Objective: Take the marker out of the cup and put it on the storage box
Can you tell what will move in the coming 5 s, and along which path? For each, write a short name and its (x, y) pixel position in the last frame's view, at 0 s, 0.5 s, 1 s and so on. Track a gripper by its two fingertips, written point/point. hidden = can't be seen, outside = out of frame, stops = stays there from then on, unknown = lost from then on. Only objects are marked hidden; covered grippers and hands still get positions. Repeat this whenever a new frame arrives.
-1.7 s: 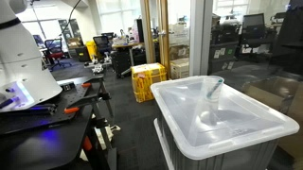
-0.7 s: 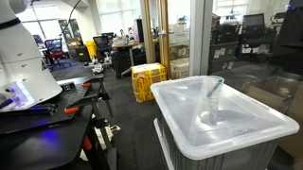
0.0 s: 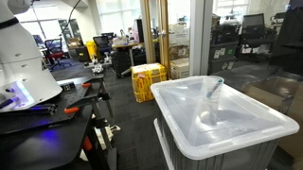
gripper: outside outside outside outside (164, 3)/(169, 4) (164, 3)/(169, 4) (169, 13)/(176, 10) (181, 27)/(186, 22) (189, 35)/(194, 30) (191, 45)/(197, 39) (194, 50)/(201, 45)

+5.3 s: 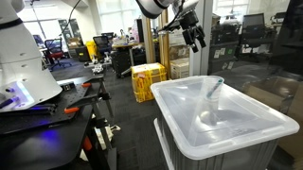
gripper: (196, 52)/(204, 47) (199, 59)/(207, 54) (205, 64)/(213, 59) (209, 70)/(215, 65) (209, 74)/(214, 70) (209, 77)/(214, 74) (211, 80)/(215, 77) (212, 82)/(217, 79) (213, 84)/(218, 81) (215, 85)/(217, 84) (216, 84)/(218, 83)

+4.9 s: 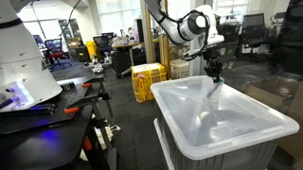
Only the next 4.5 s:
teal marker: (214, 88) (215, 80) (215, 72) (216, 64) (216, 57) (217, 58) (217, 61) (223, 89) (231, 122) (232, 120)
gripper: (216, 85)/(218, 84) (217, 82)/(218, 81) (216, 71)/(218, 70) (215, 59)/(217, 58) (212, 49)/(215, 48) (213, 51)/(217, 49) (214, 55)/(218, 53) (211, 57)/(217, 53) (203, 58)/(222, 47) (202, 55)/(223, 42)

